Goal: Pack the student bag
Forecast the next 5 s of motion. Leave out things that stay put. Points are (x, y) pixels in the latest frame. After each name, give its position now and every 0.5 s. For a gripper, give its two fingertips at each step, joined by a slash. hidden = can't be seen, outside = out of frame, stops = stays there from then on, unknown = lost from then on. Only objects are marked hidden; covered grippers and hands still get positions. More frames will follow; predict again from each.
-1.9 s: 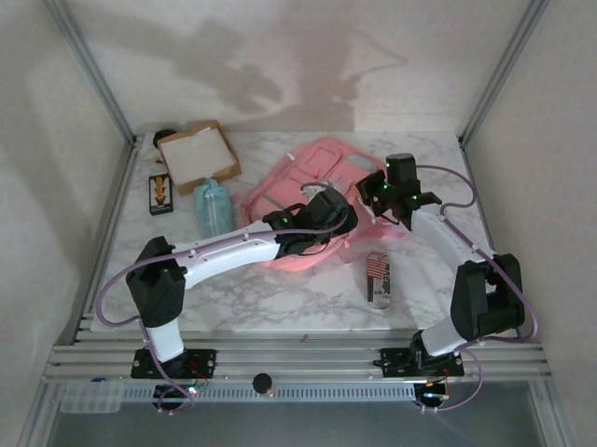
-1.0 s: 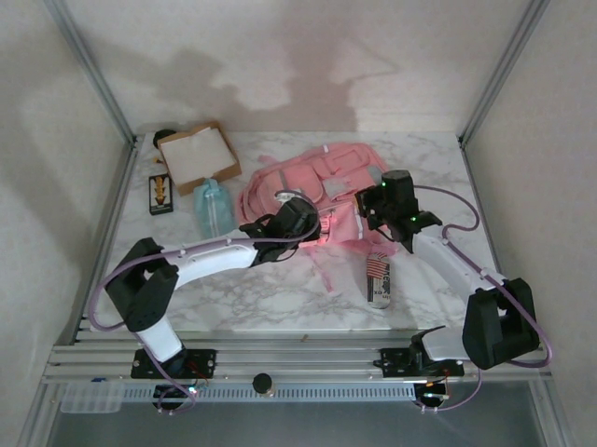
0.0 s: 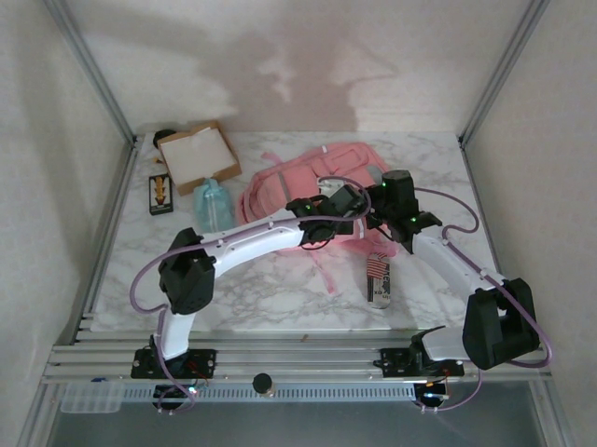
pink backpack: (315, 197) (315, 197) (315, 197) (318, 196) (321, 194) (319, 193) (319, 193) (324, 189) (330, 185) stops
robot's left gripper: (330, 217)/(345, 217) (330, 213)/(338, 213) (332, 213)/(333, 213) (312, 224)/(313, 224) (294, 231)/(295, 231) (305, 232)/(306, 232) (306, 234)/(306, 234) (288, 226)/(288, 226) (272, 224)/(272, 224) (281, 209)/(283, 209) (261, 203)/(268, 201)
robot's right gripper: (355, 197)/(355, 197) (355, 196)/(355, 197) (356, 196)/(356, 196) (363, 191)/(363, 192) (361, 177)/(362, 178) (344, 194)/(359, 216) (324, 217)/(332, 226) (343, 210)/(343, 210) (361, 190)/(364, 192) (333, 200)/(353, 201) (316, 220)/(336, 204)

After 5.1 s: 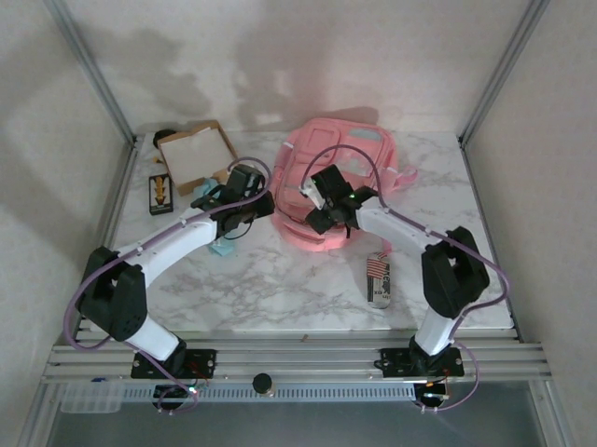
robot's left gripper: (262, 202)/(269, 200) (260, 200)/(267, 198) (265, 196)/(275, 195) (283, 188)/(297, 193) (298, 205)/(309, 213) (312, 195)/(325, 202) (308, 195)/(324, 201) (311, 190)/(329, 194) (310, 188)/(323, 191) (314, 189)/(315, 189) (301, 191)/(301, 192)
robot's right gripper: (316, 220)/(334, 203) (316, 204)/(318, 199) (322, 178)/(323, 177) (326, 176)/(326, 175) (331, 168)/(332, 167) (333, 160)/(333, 159) (332, 162)/(333, 161) (328, 162)/(328, 161) (326, 163)/(327, 162) (326, 163)/(327, 163) (324, 172)/(326, 169)

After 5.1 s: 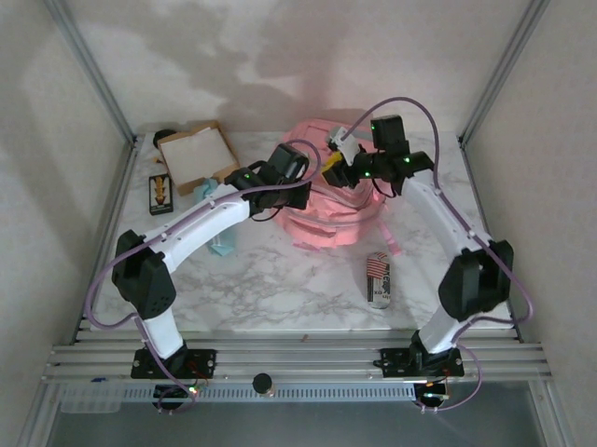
pink backpack: (330, 183) (332, 184) (332, 184) (330, 185) (330, 189) (330, 192) (329, 193) (326, 193) (320, 192) stops
robot's left gripper: (301, 192)/(301, 192) (300, 194)/(301, 194) (301, 194)/(301, 194) (289, 193)/(290, 193) (279, 193)/(279, 194) (279, 205)/(279, 205) (281, 209)/(281, 209) (272, 205)/(273, 205) (257, 199)/(257, 199) (255, 195)/(256, 195) (256, 194)/(256, 194)
robot's right gripper: (321, 174)/(326, 165) (321, 199)/(328, 186) (321, 194)/(323, 190) (323, 188)/(323, 187) (336, 190)/(336, 190) (321, 206)/(329, 191) (308, 214)/(314, 195) (304, 206)/(304, 205) (306, 205)/(306, 204) (289, 227)/(296, 205) (284, 204)/(298, 177)

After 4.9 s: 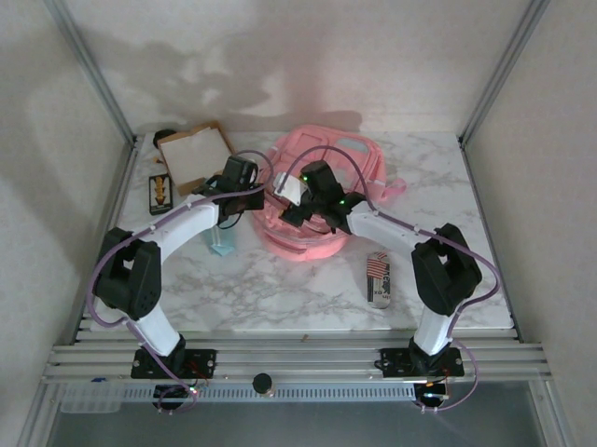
pink backpack: (318, 191) (318, 191) (319, 190) (319, 199) (325, 202) (329, 202) (329, 202) (329, 202) (329, 202) (329, 200) (328, 196)
teal pencil pouch: (215, 215) (215, 215) (215, 215) (215, 215) (215, 215) (215, 215) (215, 215) (218, 215) (219, 212) (221, 209) (226, 206)
robot's left gripper: (256, 195)/(256, 195) (256, 194)/(257, 194) (257, 192)/(258, 192) (260, 203)/(261, 203) (266, 195)/(266, 195) (252, 190)/(263, 189) (189, 210)/(217, 197) (208, 228)/(220, 222) (216, 225)/(216, 224) (219, 218)/(220, 218) (223, 216)/(224, 215)
robot's right gripper: (283, 211)/(297, 183) (282, 205)/(292, 182) (285, 195)/(285, 195) (301, 205)/(302, 203) (311, 211)/(312, 209) (312, 208)/(313, 204) (295, 211)/(317, 182) (305, 217)/(334, 202) (311, 239)/(331, 212) (313, 244)/(327, 213) (321, 214)/(323, 210)

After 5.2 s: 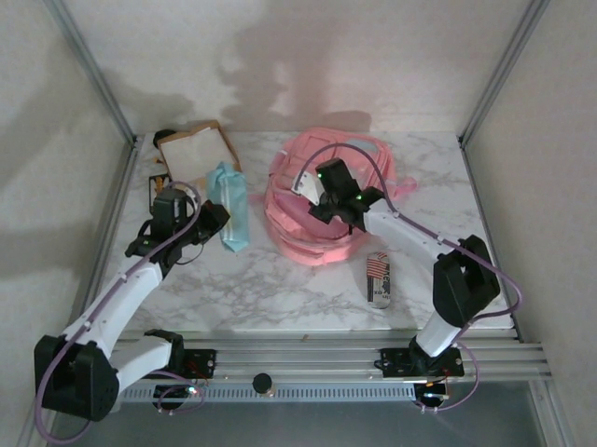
pink backpack: (327, 195) (327, 194) (326, 194) (323, 193) (322, 192) (322, 190) (322, 190) (322, 191) (322, 192) (318, 194) (302, 198)
teal pencil pouch: (229, 205) (262, 216) (291, 214) (305, 206) (315, 196) (314, 191) (315, 199) (315, 201) (315, 202) (314, 204) (308, 209)
robot's left gripper: (227, 213)/(228, 212) (259, 223)/(259, 222) (289, 216)/(289, 215) (309, 202)/(309, 201) (323, 183)/(323, 182) (325, 187)/(326, 170) (295, 207)/(293, 185) (266, 225)/(273, 203) (246, 200)/(266, 184) (260, 204)/(261, 203) (273, 237)/(279, 233)
robot's right gripper: (314, 200)/(315, 199) (311, 185)/(312, 184) (309, 185)/(310, 183) (307, 185)/(308, 184) (305, 183)/(307, 182) (306, 174)/(307, 173) (308, 176)/(309, 175) (309, 182)/(310, 181) (310, 181)/(311, 180) (306, 185)/(308, 184) (296, 178)/(297, 177)

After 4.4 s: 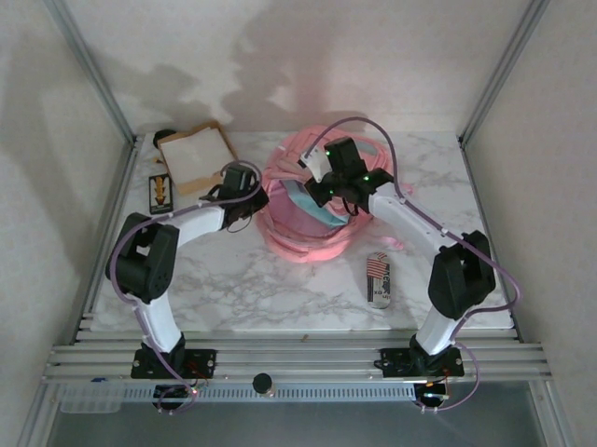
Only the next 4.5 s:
pink backpack: (322, 193) (305, 197) (295, 199) (295, 199) (295, 199) (297, 197) (299, 195) stops
teal pencil pouch: (315, 203) (309, 208) (306, 211) hidden hidden (312, 207) (312, 202) (305, 195) (306, 188) hidden
robot's left gripper: (263, 198)/(264, 198) (270, 232)/(271, 232) (264, 220)/(284, 216) (277, 209)/(303, 229) (298, 213)/(312, 231) (312, 181)/(314, 182) (318, 183)/(320, 184) (315, 172)/(317, 174) stops
robot's right gripper: (309, 185)/(311, 184) (294, 176)/(295, 175) (305, 197)/(315, 184) (331, 208)/(351, 200) (343, 207)/(362, 210) (353, 209)/(360, 215) (329, 189)/(332, 194) (333, 181)/(339, 189) (341, 163)/(348, 173) (331, 163)/(335, 169)

